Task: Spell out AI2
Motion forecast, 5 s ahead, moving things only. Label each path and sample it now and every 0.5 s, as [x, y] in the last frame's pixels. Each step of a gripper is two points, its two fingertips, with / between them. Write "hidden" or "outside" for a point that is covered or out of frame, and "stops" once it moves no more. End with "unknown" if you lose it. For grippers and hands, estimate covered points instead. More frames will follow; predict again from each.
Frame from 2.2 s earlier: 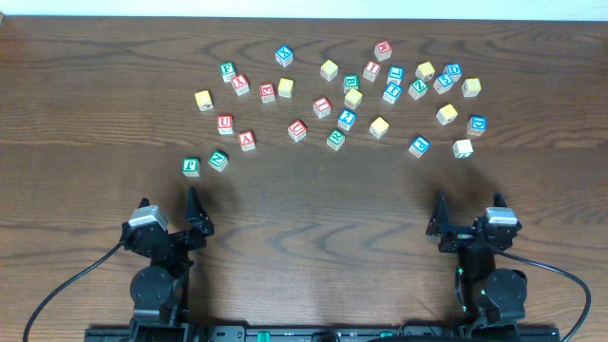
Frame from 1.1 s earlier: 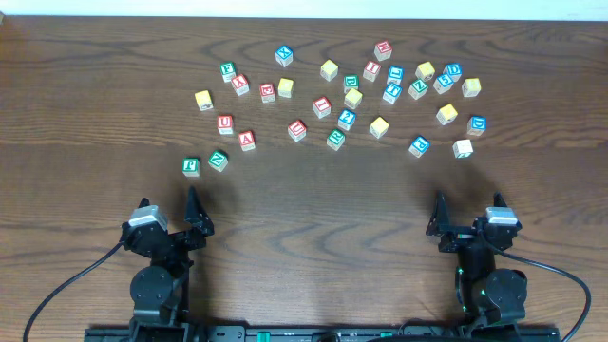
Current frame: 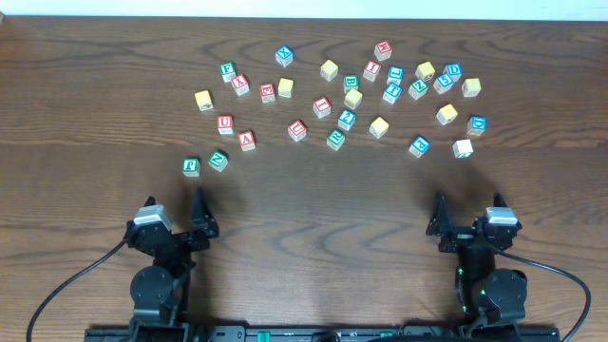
robot's left gripper: [153, 198]/[198, 190] [146, 168]/[200, 160] [169, 109]/[220, 105] [183, 131]/[229, 124] [205, 112]/[251, 103] [223, 119]/[269, 111] [225, 136]/[268, 125] [226, 135]/[267, 124] [225, 133]/[266, 121] [225, 144]/[265, 134] [228, 141]/[268, 132]

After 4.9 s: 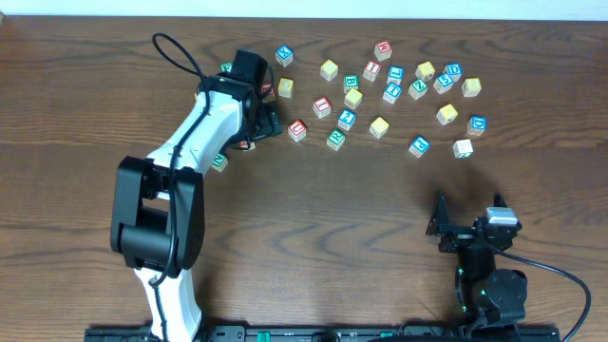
robot's left gripper: [226, 139]/[267, 129] [231, 143]/[267, 134] [240, 140]/[259, 135] [243, 139]/[256, 136] [245, 138]/[254, 136] [242, 138]/[252, 137] [242, 126]/[254, 126] [259, 175]/[270, 175] [265, 180]/[276, 179] [270, 185]/[281, 185] [280, 187]/[291, 187]

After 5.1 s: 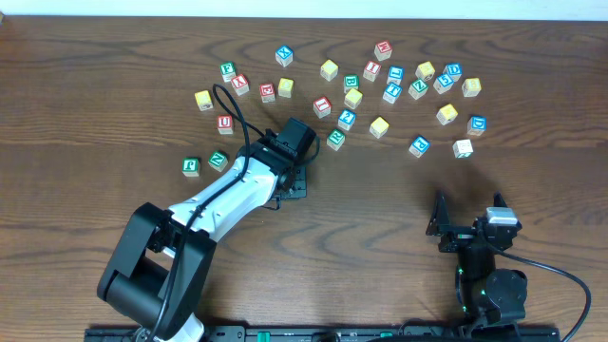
robot's left gripper: [279, 186]/[289, 186] [277, 186]/[288, 186] [278, 186]/[288, 186] [271, 186]/[294, 186] [274, 165]/[302, 168] [283, 109]/[314, 126] [290, 87]/[318, 110] [301, 82]/[325, 109] [295, 68]/[318, 96] [308, 89]/[329, 116] [316, 93]/[335, 120]

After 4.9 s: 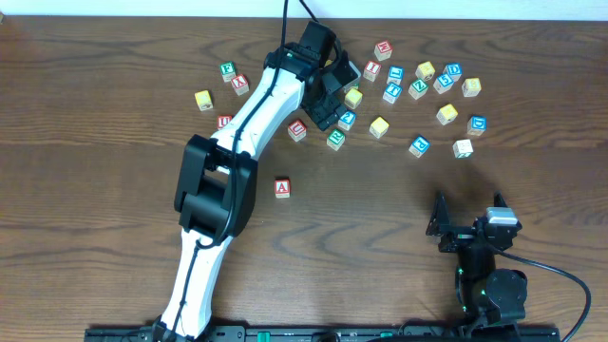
robot's left gripper: [316, 91]/[335, 119] [317, 94]/[334, 119] [311, 91]/[329, 115] [312, 90]/[329, 115] [311, 98]/[328, 121] [314, 94]/[330, 115] [317, 95]/[328, 111] [318, 98]/[326, 109] [320, 100]/[325, 107] [316, 94]/[321, 102] [307, 48]/[317, 54]

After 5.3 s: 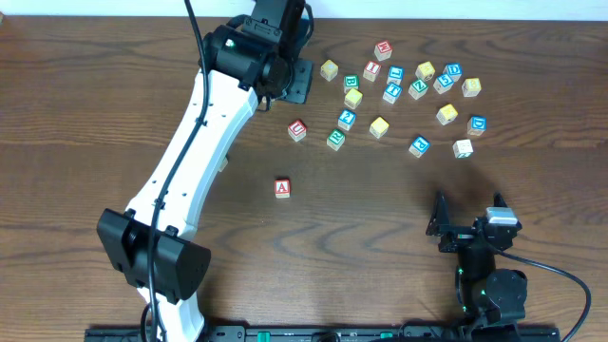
robot's left gripper: [284, 81]/[296, 84] [285, 139]/[296, 141] [320, 178]/[330, 182] [327, 176]/[338, 178] [318, 179]/[328, 180] [308, 174]/[318, 175] [302, 181]/[313, 182] [301, 185]/[312, 186] stops

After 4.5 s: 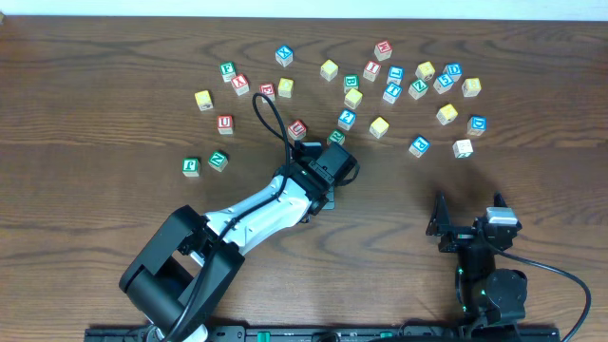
robot's left gripper: [302, 190]/[312, 191] [300, 188]/[310, 188] [299, 185]/[310, 186] [296, 187]/[306, 187] [296, 187]/[306, 187] [292, 187]/[309, 186] [292, 187]/[310, 186] [294, 182]/[313, 182] [294, 174]/[313, 174] [311, 181]/[329, 185] [314, 193]/[332, 199]

